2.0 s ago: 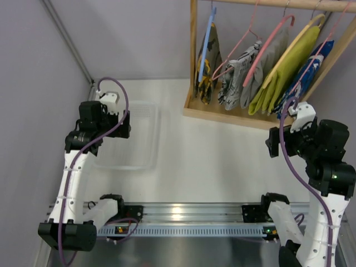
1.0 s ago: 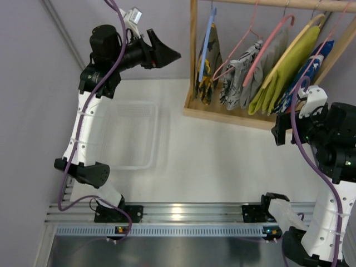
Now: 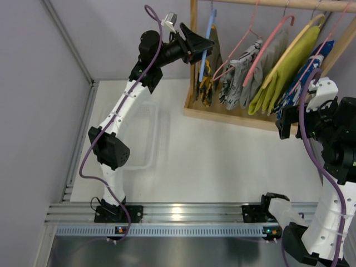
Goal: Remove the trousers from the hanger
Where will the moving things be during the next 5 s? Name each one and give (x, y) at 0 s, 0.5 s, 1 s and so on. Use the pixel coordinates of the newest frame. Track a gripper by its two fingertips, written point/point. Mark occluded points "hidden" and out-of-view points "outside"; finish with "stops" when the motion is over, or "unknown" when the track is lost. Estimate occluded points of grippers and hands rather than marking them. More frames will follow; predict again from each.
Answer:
camouflage trousers: (208, 66) (207, 68) (211, 62) (213, 60) (209, 64) (202, 87) (188, 95) (191, 97) (175, 100) (165, 101) (161, 102)
blue hanger: (207, 42) (207, 43) (210, 39) (209, 38) (205, 44) (195, 68) (181, 79) (176, 81) (166, 87) (152, 87) (147, 87)
robot's left gripper: (211, 51)/(215, 44) (219, 45)/(220, 43) (222, 42)/(222, 41) (225, 43)/(226, 42) (217, 50)/(218, 49) (205, 78)/(206, 78) (188, 96)/(189, 96) (182, 96)/(183, 96) (175, 100)/(175, 100) (160, 97)/(161, 97) (157, 95)/(157, 95)
robot's right gripper: (277, 122)/(304, 117) (278, 122)/(305, 118) (277, 123)/(304, 119) (276, 123)/(302, 118) (273, 117)/(299, 111) (264, 82)/(281, 82) (224, 58)/(234, 61) (172, 75)/(181, 76) (175, 90)/(185, 86) (164, 81)/(174, 80) (141, 73)/(150, 74)

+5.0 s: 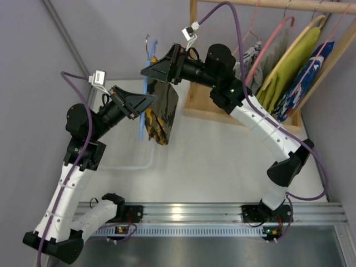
camouflage trousers: (161, 102) (160, 99) (161, 91) (168, 98) (170, 101) (172, 102) (171, 103) (171, 102) (170, 98) (156, 87) (116, 92)
blue hanger: (147, 87) (148, 85) (151, 82) (159, 87) (162, 89) (163, 90) (164, 90) (167, 91) (177, 98) (181, 105) (186, 105)
robot's left gripper: (157, 96)/(157, 95) (159, 95)/(159, 95) (147, 93)/(155, 98) (127, 107)/(146, 117) (141, 109)/(159, 123) (151, 108)/(167, 126) (153, 103)/(169, 116) (162, 105)/(163, 106) (156, 87)/(157, 88) (136, 56)/(137, 57) (80, 50)/(81, 50)
robot's right gripper: (141, 72)/(149, 74) (137, 74)/(139, 75) (143, 79)/(143, 79) (151, 79)/(151, 80) (155, 78)/(155, 78) (155, 78)/(155, 78) (155, 80)/(155, 80) (160, 83)/(160, 83) (172, 98)/(172, 98) (175, 103)/(175, 103) (177, 107)/(177, 107)

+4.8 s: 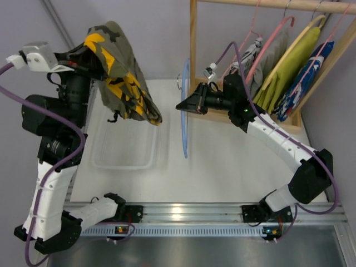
camouflage trousers: (121, 78) (109, 114) (124, 131) (132, 129) stops
blue hanger: (185, 106) (187, 103) (188, 103) (190, 101) (195, 95) (197, 92) (199, 89) (195, 82) (196, 66) (206, 45) (200, 42)
robot's left gripper: (96, 37)/(98, 37) (82, 87)/(83, 87) (108, 105)/(110, 105) (122, 99)/(126, 99) (115, 85)/(135, 86) (158, 98)/(170, 108) (184, 112)/(194, 121) (184, 114)/(185, 115) (183, 98)/(185, 99) (197, 69)/(199, 70) (190, 63)/(192, 64)
robot's right gripper: (177, 107)/(177, 107) (179, 107)/(179, 107) (181, 109)/(181, 109) (182, 106)/(182, 107) (188, 95)/(188, 95) (189, 90)/(189, 90) (189, 87)/(189, 87) (188, 82)/(194, 90) (199, 94)/(209, 95) (215, 92)/(227, 93) (219, 91)/(231, 92)

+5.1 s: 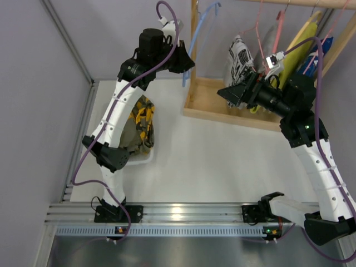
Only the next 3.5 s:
blue hanger: (200, 41) (204, 41) (213, 38) (220, 33) (218, 31) (204, 35) (208, 38) (203, 38)
robot's left gripper: (191, 63)/(193, 64) (196, 64)/(198, 64) (202, 62)/(203, 63) (210, 55)/(211, 55) (210, 50)/(211, 50) (193, 59)/(203, 58) (161, 63)/(176, 66) (132, 106)/(151, 112)
robot's right gripper: (219, 91)/(231, 92) (219, 90)/(231, 92) (219, 91)/(230, 92) (220, 90)/(231, 91) (220, 91)/(231, 92) (225, 90)/(237, 90) (235, 91)/(250, 88) (239, 118)/(257, 110)

